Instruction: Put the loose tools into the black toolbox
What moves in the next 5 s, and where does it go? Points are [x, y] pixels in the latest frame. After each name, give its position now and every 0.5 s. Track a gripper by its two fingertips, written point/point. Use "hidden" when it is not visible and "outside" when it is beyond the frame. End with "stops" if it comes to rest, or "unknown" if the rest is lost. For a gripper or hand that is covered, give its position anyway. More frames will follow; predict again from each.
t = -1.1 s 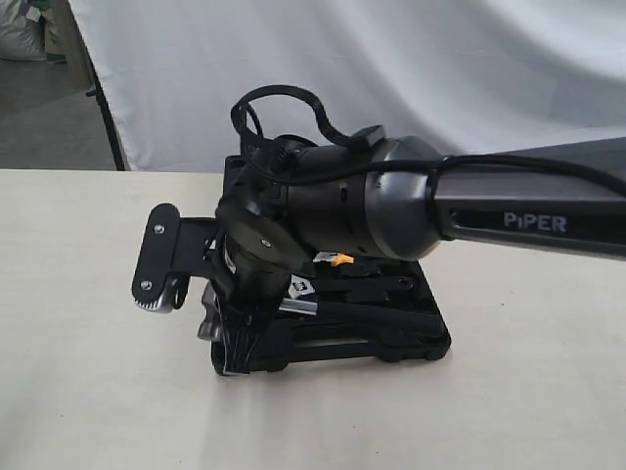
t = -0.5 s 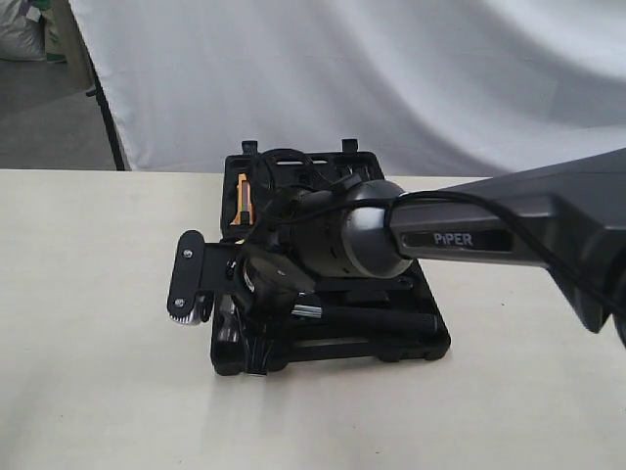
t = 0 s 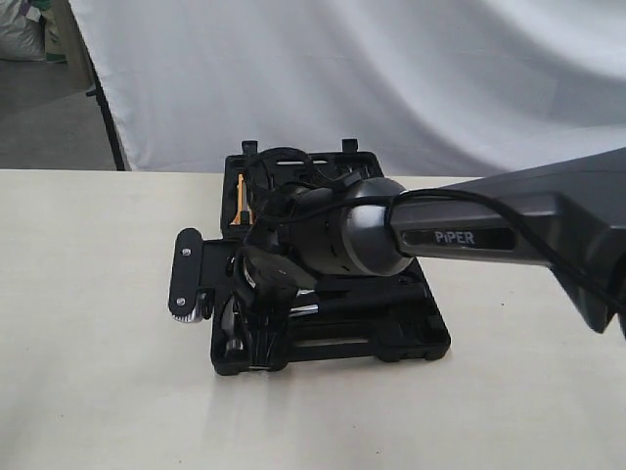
robot's right gripper: [254, 323]/[258, 267] [259, 215]/[263, 205] [315, 308]/[315, 308] [316, 203]/[316, 203] [316, 326]/[316, 326] [307, 220]/[307, 220] [302, 322]/[302, 322] [308, 281]/[309, 280] [318, 199]/[318, 199] [396, 195]/[396, 195] [415, 386]/[415, 386]

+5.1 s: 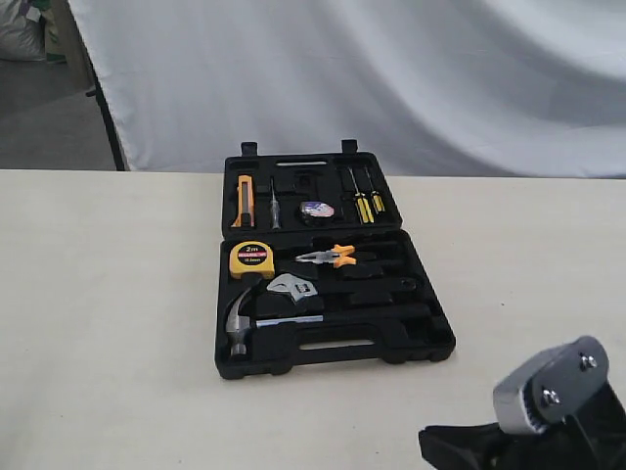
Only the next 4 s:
robot's right gripper: [426, 429]/[427, 429] [500, 406]/[501, 406] outside outside outside stops

